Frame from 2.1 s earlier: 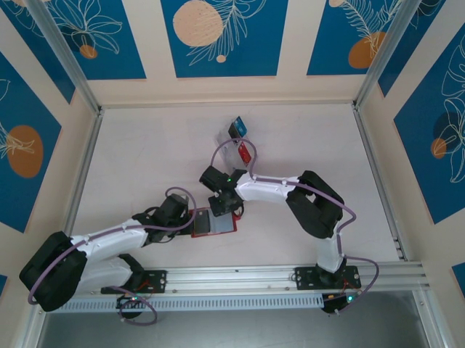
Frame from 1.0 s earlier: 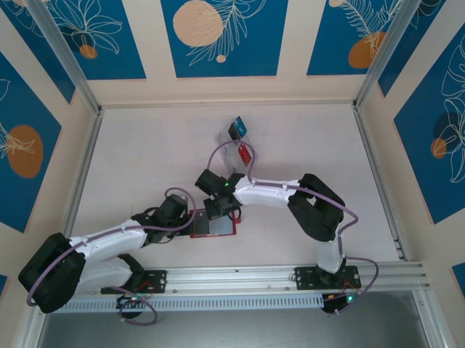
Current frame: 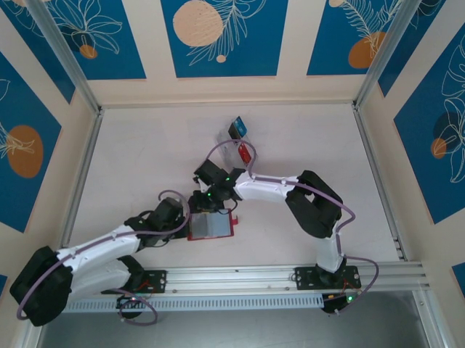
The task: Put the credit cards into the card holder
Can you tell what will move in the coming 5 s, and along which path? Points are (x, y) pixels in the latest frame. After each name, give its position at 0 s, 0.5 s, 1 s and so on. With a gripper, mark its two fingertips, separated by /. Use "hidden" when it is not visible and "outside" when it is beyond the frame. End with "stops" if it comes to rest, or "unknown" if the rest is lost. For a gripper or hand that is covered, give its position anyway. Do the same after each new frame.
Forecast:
red credit card: (245, 154) (245, 154) (245, 154) (245, 154) (245, 154) (245, 154) (245, 154) (243, 154) (243, 154) (240, 155) (227, 174)
robot's right gripper: (191, 211)/(200, 211) (202, 213)/(203, 213) (199, 220)/(204, 220) (220, 181)/(227, 181) (243, 148)/(252, 147) (242, 149)/(250, 147) (242, 151)/(248, 149) (241, 152)/(245, 151) (242, 152)/(244, 151) (242, 143)/(243, 143) (229, 174)/(229, 173)

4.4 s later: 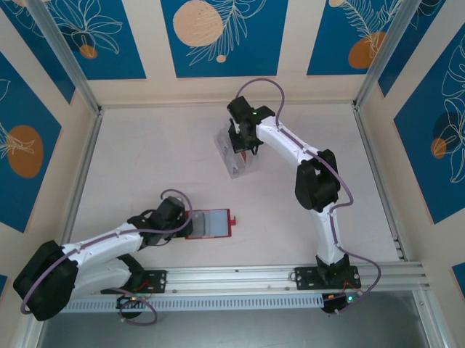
red credit card: (242, 152) (230, 170) (218, 189) (206, 208) (209, 212) (209, 212) (209, 213) (207, 214) (207, 215) (208, 218) (207, 220)
robot's right gripper: (242, 147)/(243, 147) (236, 156)/(236, 156) (214, 201)/(214, 201) (207, 206)/(208, 206) (211, 210)/(211, 210) (211, 210)/(211, 210) (210, 211)/(211, 211) (208, 212)/(208, 212) (208, 213)/(209, 213) (211, 217)/(211, 217) (209, 219)/(210, 219)

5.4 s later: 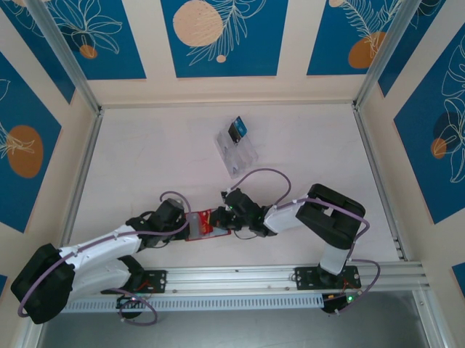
red credit card: (206, 222) (207, 225) (205, 223) (202, 223) (197, 225) stops
robot's right gripper: (209, 220)/(210, 221) (211, 224)/(211, 224) (208, 222)/(209, 222) (206, 222)/(206, 222) (199, 224)/(202, 224) (202, 228)/(210, 228) (206, 222)/(207, 222) (207, 226)/(208, 226) (210, 224)/(211, 224) (215, 214)/(222, 212) (217, 216)/(220, 215)

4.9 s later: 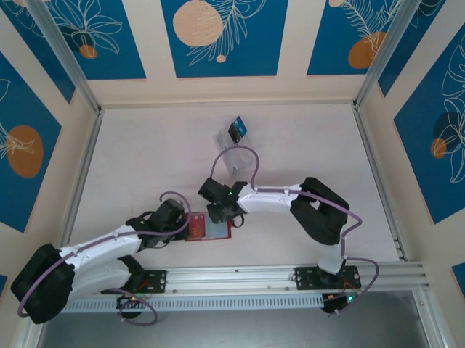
red card holder: (208, 225) (208, 225) (214, 218) (216, 218) (214, 216) (213, 215) (213, 215) (214, 214) (220, 212) stops
red credit card: (196, 226) (196, 226) (203, 218) (205, 216) (202, 215) (202, 215) (202, 215) (203, 215) (210, 215) stops
robot's left gripper: (184, 229)/(187, 229) (184, 229)/(187, 229) (187, 230)/(190, 230) (189, 229)/(192, 229) (189, 229)/(193, 229) (180, 227)/(190, 226) (182, 221)/(197, 221) (190, 213)/(204, 214) (192, 214)/(205, 215) stops
robot's right gripper: (216, 216)/(223, 214) (217, 216)/(217, 216) (226, 208)/(226, 207) (221, 204)/(221, 204) (205, 203)/(206, 203) (190, 201)/(198, 202) (208, 201)/(213, 201) (233, 221)/(234, 221) (241, 209)/(244, 209) (240, 171)/(248, 170) (230, 157)/(239, 155)

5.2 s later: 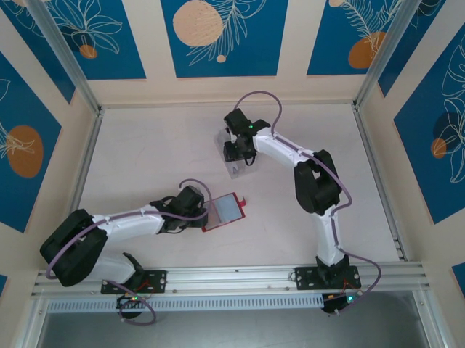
white credit card: (233, 166) (233, 166) (232, 166) (231, 167) (229, 175) (228, 186) (227, 197) (224, 201) (221, 202) stops
robot's right gripper: (229, 158)/(238, 156) (226, 159)/(234, 156) (228, 159)/(232, 158) (229, 159)/(230, 159) (230, 152)/(230, 151) (236, 174)/(236, 173) (231, 191)/(231, 191) (227, 195)/(227, 195) (223, 196)/(224, 196) stops

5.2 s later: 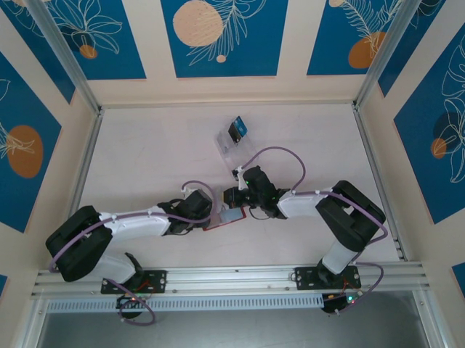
white credit card: (220, 202) (222, 202) (221, 204) (221, 206) (222, 208) (223, 210) (221, 211) (219, 212) (217, 212) (214, 212) (212, 212)
robot's left gripper: (197, 216)/(206, 216) (197, 216)/(206, 216) (197, 216)/(206, 216) (197, 216)/(206, 216) (198, 216)/(206, 216) (198, 216)/(206, 215) (198, 216)/(206, 215) (198, 216)/(206, 216) (197, 216)/(205, 216) (194, 214)/(205, 214) (193, 215)/(196, 215)
robot's right gripper: (224, 195)/(224, 195) (225, 195)/(225, 195) (224, 194)/(224, 194) (223, 198)/(223, 198) (226, 203)/(226, 203) (226, 206)/(226, 206) (224, 208)/(225, 208) (220, 209)/(220, 209) stops

